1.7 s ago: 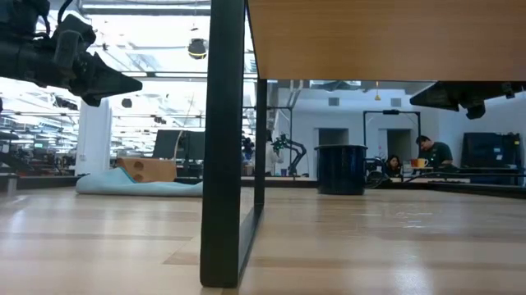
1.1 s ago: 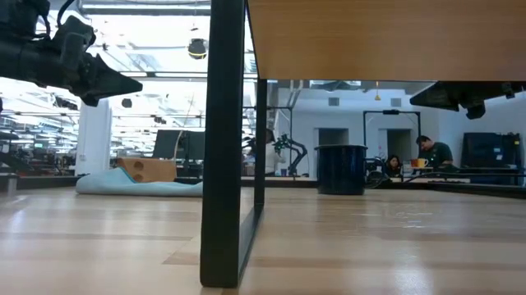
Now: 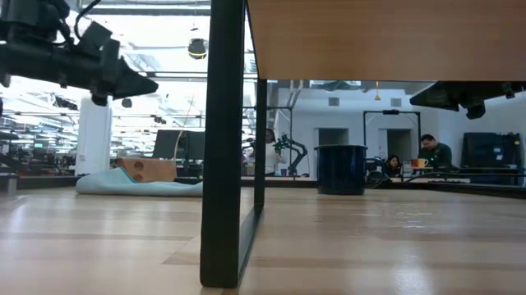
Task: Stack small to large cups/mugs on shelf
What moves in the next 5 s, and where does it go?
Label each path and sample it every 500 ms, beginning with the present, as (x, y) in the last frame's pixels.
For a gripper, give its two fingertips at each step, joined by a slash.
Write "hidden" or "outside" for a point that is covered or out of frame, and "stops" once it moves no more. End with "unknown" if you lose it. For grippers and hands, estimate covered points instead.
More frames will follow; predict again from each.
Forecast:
robot's left gripper: (157, 88)/(159, 87) (171, 98)/(173, 96) (184, 88)/(186, 88) (175, 71)/(177, 71) (154, 89)/(157, 89) (149, 92)/(154, 91) (150, 92)/(153, 91) (155, 96)/(155, 99) (150, 126)/(150, 130) (166, 133)/(167, 138) (169, 140)/(173, 144)

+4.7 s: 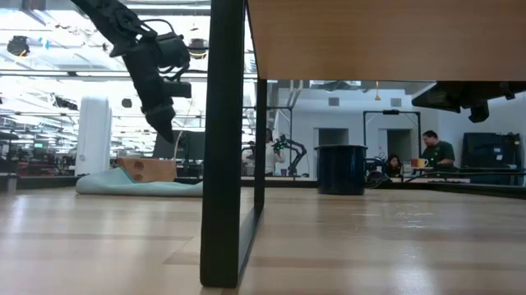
robot's left gripper: (171, 136)/(172, 141) (161, 144)/(164, 149) (159, 146)/(162, 150) (156, 146)/(159, 150) (155, 146)/(159, 150) (149, 147)/(150, 151) (151, 147)/(152, 151) (155, 145)/(159, 150) (151, 160)/(155, 166) (150, 165)/(153, 170) (155, 169)/(155, 169)

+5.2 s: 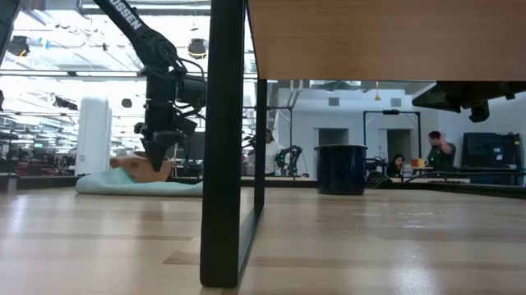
light brown cup with dark spots: (141, 170) (156, 148) (190, 105) (240, 45) hidden hidden hidden hidden hidden hidden hidden
robot's left gripper: (155, 169)/(155, 169) (170, 145)/(170, 145) (203, 98)/(204, 97) (257, 13)/(258, 12) outside outside outside outside outside outside outside
robot's right gripper: (413, 106)/(414, 107) (413, 106)/(414, 107) (412, 106)/(414, 107) (412, 106)/(414, 107) (412, 107)/(413, 109) (407, 127)/(408, 127) stops

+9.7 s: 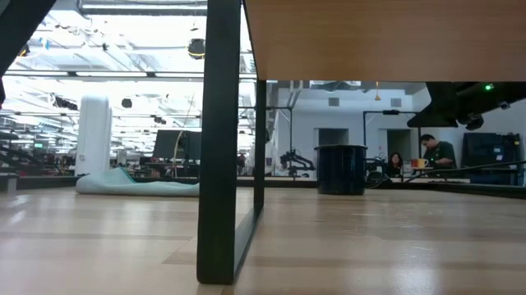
robot's right gripper: (407, 128)/(408, 129) (407, 128)/(408, 129) (407, 128)/(409, 129) (407, 128)/(409, 129) (407, 128)/(409, 129) (407, 128)/(409, 129) (407, 128)/(409, 129) (407, 128)/(409, 129) (407, 128)/(409, 129) (402, 119)/(403, 120) (398, 103)/(399, 105)

